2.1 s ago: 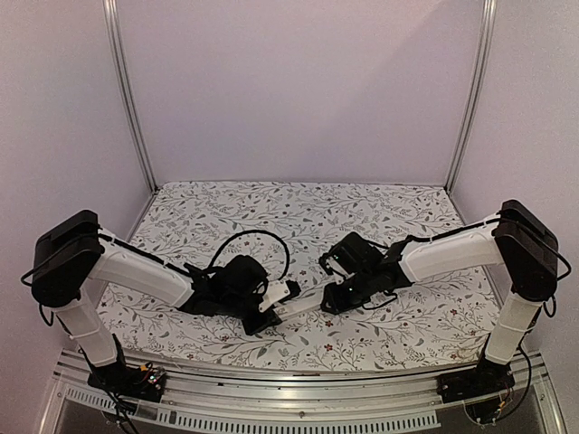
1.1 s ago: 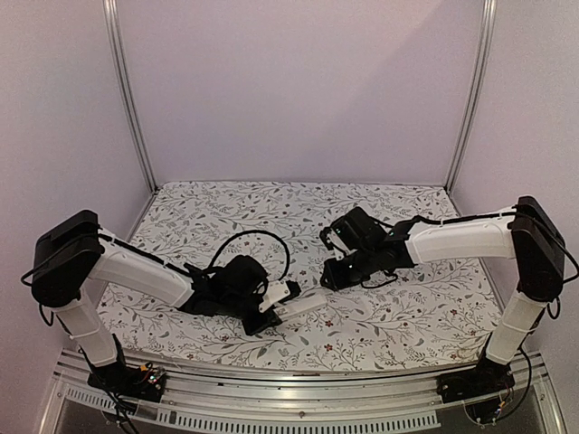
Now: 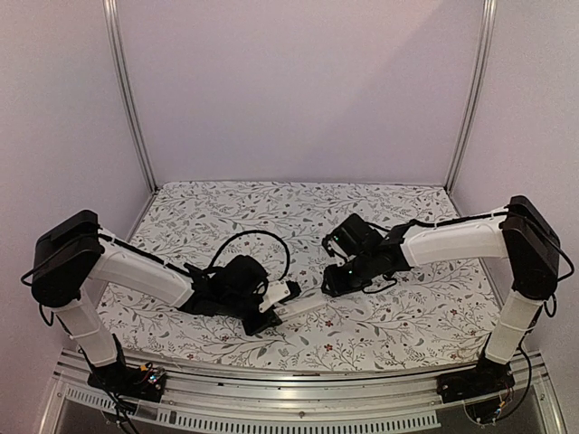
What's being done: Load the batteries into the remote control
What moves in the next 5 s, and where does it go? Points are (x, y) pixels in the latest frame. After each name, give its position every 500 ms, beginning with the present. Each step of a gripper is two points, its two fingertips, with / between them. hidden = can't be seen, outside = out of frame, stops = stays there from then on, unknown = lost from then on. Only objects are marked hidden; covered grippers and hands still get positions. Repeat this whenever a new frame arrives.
robot's left gripper: (276, 314)/(280, 323) (277, 314)/(280, 323) (276, 315)/(280, 323) (277, 315)/(280, 324) (283, 317)/(285, 329) (272, 295)/(281, 324) (232, 271)/(256, 284) (229, 269)/(254, 281) (227, 268)/(252, 278) (239, 288)/(264, 296) (253, 285)/(273, 290)
robot's right gripper: (323, 290)/(335, 287) (330, 289)/(330, 289) (324, 300)/(324, 300) (330, 298)/(331, 297) (352, 279)/(360, 276) (328, 290)/(337, 270) (314, 323)/(309, 288) (317, 327)/(312, 303) (317, 321)/(315, 310) (314, 312)/(316, 301) (305, 312)/(312, 290)

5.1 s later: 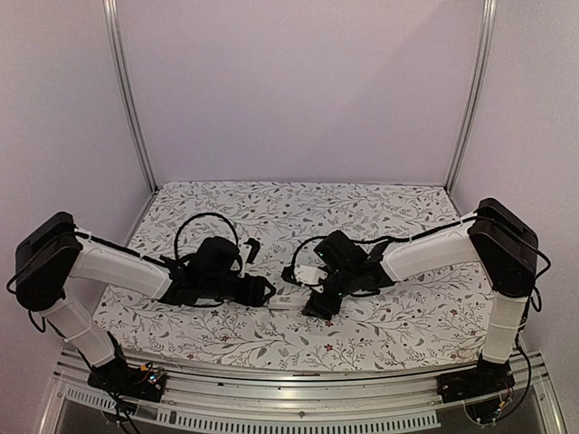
robot's left gripper: (255, 286)/(274, 291) (258, 290)/(274, 293) (259, 295)/(272, 297) (260, 295)/(272, 298) (262, 296)/(274, 298) (263, 296)/(273, 298) stops
robot's right gripper: (304, 313)/(312, 289) (303, 269)/(325, 240) (323, 268)/(348, 265) (328, 291)/(341, 291) (328, 298)/(339, 298) (325, 297)/(334, 298) (324, 299)/(332, 299) (323, 299)/(331, 300) (322, 299)/(332, 300) (315, 296)/(342, 297) (341, 285)/(349, 285)

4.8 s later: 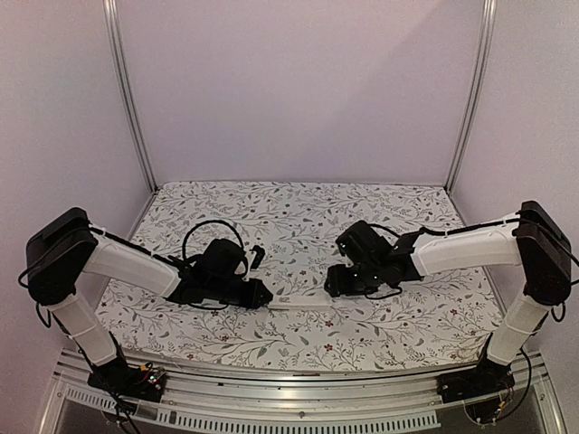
robot's left gripper: (268, 297)/(271, 298) (267, 297)/(271, 298) (265, 294)/(272, 296) (261, 290)/(277, 292) (264, 299)/(276, 300) (264, 299)/(276, 300) (264, 299)/(276, 300) (266, 303)/(276, 304) (264, 291)/(275, 291) (256, 287)/(267, 287) (228, 273)/(241, 272)
robot's right gripper: (327, 286)/(347, 285) (349, 293)/(349, 293) (346, 302)/(346, 302) (343, 300)/(343, 300) (340, 297)/(342, 297) (330, 292)/(342, 291) (329, 297)/(337, 297) (327, 298)/(333, 297) (327, 298)/(334, 297) (303, 282)/(325, 273) (277, 301)/(288, 273)

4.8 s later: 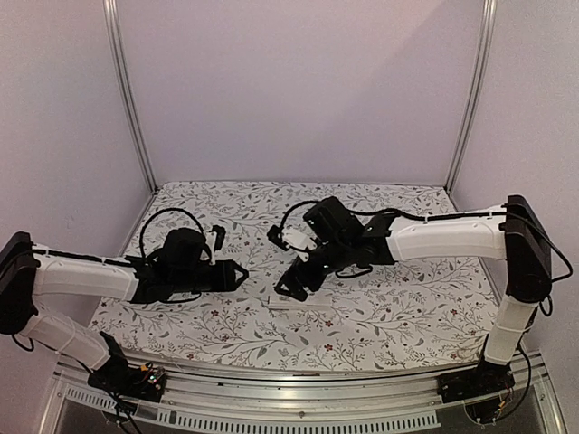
robot's left gripper: (235, 275)/(247, 274) (223, 272)/(235, 270) (223, 275)/(236, 273) (224, 277)/(236, 276) (236, 288)/(252, 286) (253, 296)/(271, 294) (261, 296)/(274, 294) (264, 299)/(274, 298) stops
robot's right gripper: (278, 290)/(297, 264) (276, 312)/(283, 286) (276, 309)/(278, 297) (275, 315)/(279, 294) (274, 270)/(291, 253) (327, 293)/(340, 292) (327, 297)/(336, 297) (327, 304)/(335, 304) (325, 302)/(332, 302) (323, 302)/(332, 302) (316, 297)/(338, 295)

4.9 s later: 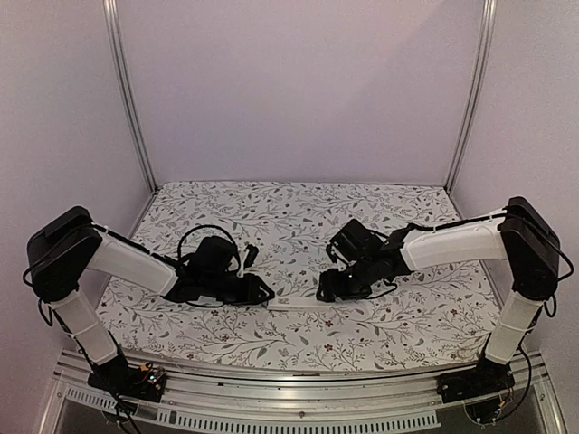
robot's left gripper: (266, 296)/(274, 295) (259, 282)/(268, 281) (255, 295)/(265, 294) (259, 303)/(269, 301) (264, 303)/(274, 301) (267, 303)/(276, 301) stops
robot's right gripper: (317, 297)/(338, 296) (291, 296)/(308, 279) (283, 313)/(287, 290) (284, 314)/(286, 297) (284, 309)/(286, 297) (283, 311)/(285, 294) (279, 301)/(282, 280) (309, 258)/(322, 253) (334, 298)/(341, 300) (330, 305)/(335, 307) (329, 309)/(332, 310)

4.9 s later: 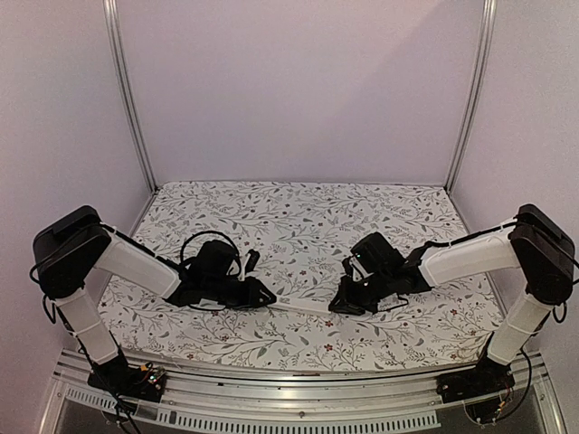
white remote control: (300, 306) (300, 305) (298, 304) (296, 302) (295, 301) (295, 301) (296, 300) (297, 299) (297, 299) (297, 299) (285, 274)
robot's left gripper: (269, 301)/(275, 300) (269, 301)/(275, 300) (270, 297)/(273, 296) (269, 294)/(272, 293) (268, 292)/(271, 292) (267, 292)/(270, 291) (267, 297)/(271, 296) (247, 275)/(262, 274) (196, 256)/(211, 251) (190, 258)/(207, 253) (203, 250)/(219, 254)
robot's right gripper: (330, 309)/(333, 310) (329, 308)/(330, 309) (328, 308)/(329, 308) (324, 305)/(325, 306) (321, 304)/(324, 305) (317, 302)/(324, 304) (309, 302)/(333, 304) (298, 292)/(321, 270) (283, 316)/(285, 284) (278, 307)/(280, 294) (271, 299)/(272, 290)

